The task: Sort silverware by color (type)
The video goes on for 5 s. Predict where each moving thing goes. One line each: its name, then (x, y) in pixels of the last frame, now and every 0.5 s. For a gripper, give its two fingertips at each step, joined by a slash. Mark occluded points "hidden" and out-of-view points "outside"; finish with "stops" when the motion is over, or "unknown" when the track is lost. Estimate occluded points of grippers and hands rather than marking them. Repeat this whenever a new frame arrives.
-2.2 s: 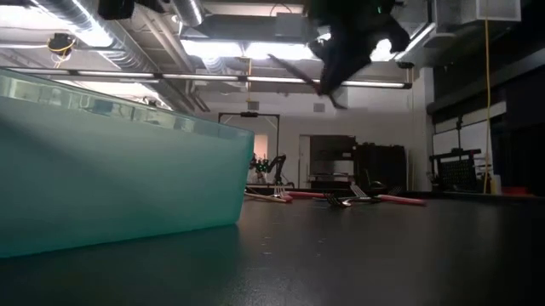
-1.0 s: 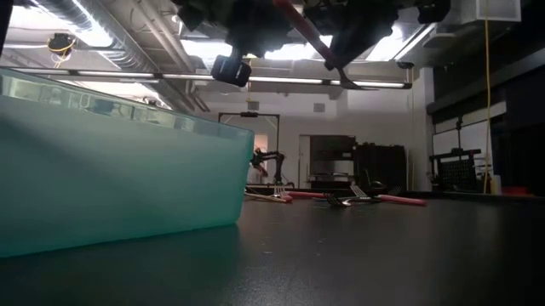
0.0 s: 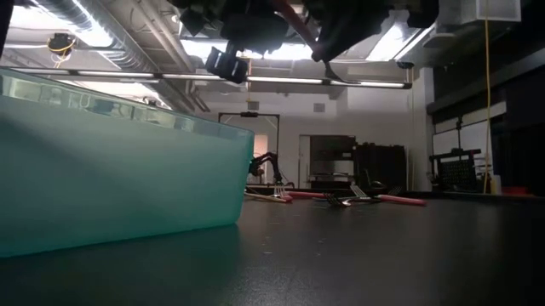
red-handled fork: (313, 44) (309, 43) (306, 42) (304, 42) (303, 41) (302, 41) (300, 41) (299, 42) (299, 42) (301, 38) (286, 36)
left gripper: (269, 51)/(286, 29) (269, 51)/(286, 29) (270, 52)/(288, 29) (273, 54)/(292, 30) (275, 55)/(294, 31) (275, 55)/(294, 31) (276, 54)/(293, 31) (277, 54)/(293, 31) (277, 54)/(293, 32) (284, 41)/(291, 30) (273, 33)/(276, 28)
right gripper: (314, 59)/(321, 60) (311, 59)/(318, 60) (308, 57)/(315, 59) (307, 56)/(314, 58) (306, 56)/(313, 57) (305, 55)/(312, 57) (304, 55)/(311, 57) (303, 55)/(310, 58) (304, 55)/(311, 57) (303, 52)/(311, 57) (315, 31)/(325, 31)

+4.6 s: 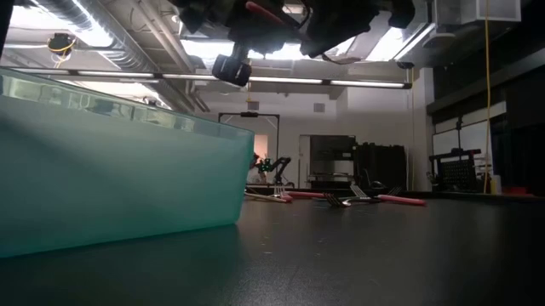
red-handled fork: (301, 37) (282, 36) hidden hidden hidden hidden hidden hidden hidden hidden hidden
left gripper: (286, 37)/(290, 30) (269, 32)/(272, 27) (95, 10)/(102, 5) outside outside outside outside outside outside (141, 45)/(151, 41) (190, 61)/(197, 59)
right gripper: (302, 52)/(312, 57) (318, 25)/(329, 25) (357, 25)/(365, 28) (354, 23)/(362, 26) (352, 22)/(359, 24) (352, 22)/(359, 24) (352, 22)/(359, 24) (359, 31)/(369, 32) (377, 57)/(386, 58) (385, 116)/(391, 118) (382, 186)/(397, 189)

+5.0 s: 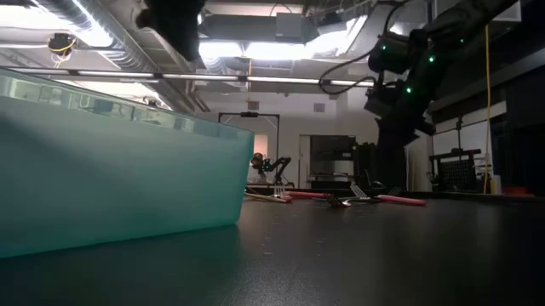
red-handled fork: (388, 197) (388, 197) (392, 198) (392, 198) (391, 198) (370, 184) (324, 148) (285, 88) (270, 52) (268, 45) (266, 45)
left gripper: (190, 61)/(197, 59) (207, 60)/(214, 57) (207, 60)/(214, 57) (207, 60)/(214, 57) (207, 60)/(214, 57) (208, 60)/(214, 57) (209, 60)/(216, 56) (227, 48)/(235, 44) (242, 55)/(256, 47) (252, 64)/(266, 54) (255, 64)/(268, 57)
right gripper: (382, 186)/(397, 189) (374, 192)/(388, 196) (373, 198)/(383, 201) (376, 199)/(384, 201) (377, 200)/(382, 201) (356, 183)/(360, 185) (308, 142)/(312, 146) (279, 80)/(281, 84) (267, 45)/(268, 50) (264, 38)/(267, 43) (261, 37)/(264, 41)

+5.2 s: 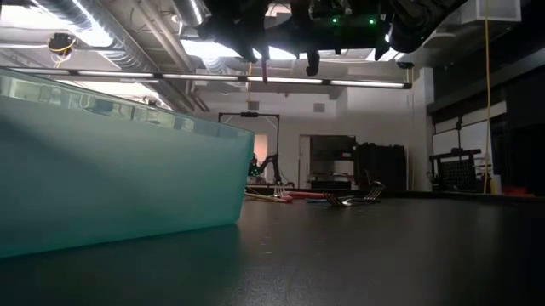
red-handled fork: (266, 45) (263, 40) (260, 35) (257, 31) (252, 30) (244, 26) (238, 19) (232, 12) hidden hidden hidden
left gripper: (256, 63)/(268, 58) (255, 55)/(268, 49) (253, 47)/(267, 40) (252, 40)/(266, 32) (252, 38)/(265, 33) (255, 36)/(262, 32) (248, 31)/(254, 27) (241, 26)/(247, 22) outside outside outside
right gripper: (260, 37)/(262, 41) (259, 28)/(262, 33) (258, 20)/(261, 24) (258, 13)/(260, 17) (258, 11)/(260, 16) (260, 11)/(262, 17) (261, 12)/(262, 18) (261, 14)/(262, 19) (262, 45)/(263, 50) (262, 64)/(263, 69) (262, 64)/(263, 69)

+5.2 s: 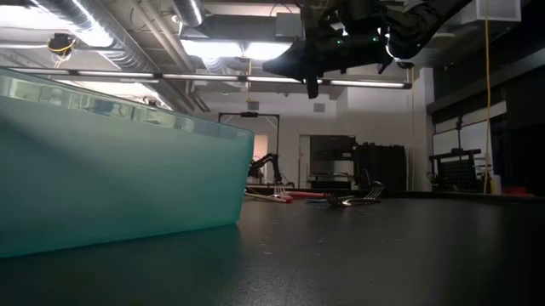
left gripper: outside outside outside outside outside outside outside outside (112, 66)/(120, 63) (154, 78)/(161, 76) (168, 79)/(175, 76)
right gripper: (262, 64)/(263, 69) (262, 65)/(263, 70) (262, 65)/(263, 70) (263, 68)/(264, 73) (264, 71)/(265, 76) (265, 75)/(266, 80) (268, 88)/(271, 93) (269, 89)/(272, 97) (285, 109)/(293, 117) (315, 148)/(330, 151) (330, 165)/(343, 166)

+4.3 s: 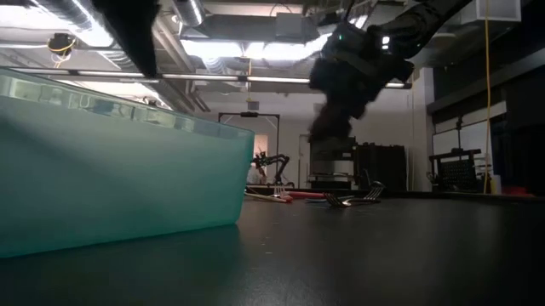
gold fork: (352, 201) (352, 201) (352, 201) (352, 201) (352, 201) (352, 201) (355, 201) (348, 192) (297, 142) (282, 109) (274, 93)
left gripper: (149, 78)/(156, 76) (163, 79)/(170, 76) (176, 79)/(184, 76) (179, 79)/(186, 76) (179, 79)/(186, 76) (182, 79)/(189, 76) (187, 76)/(197, 73) (196, 74)/(208, 71) (216, 79)/(229, 75) (253, 71)/(264, 65) (257, 75)/(268, 68)
right gripper: (309, 141)/(324, 145) (324, 158)/(338, 160) (339, 175)/(351, 175) (344, 188)/(353, 189) (345, 194)/(355, 195) (343, 201)/(356, 204) (341, 203)/(350, 205) (330, 190)/(334, 192) (278, 131)/(282, 134) (272, 99)/(274, 103) (262, 79)/(265, 84)

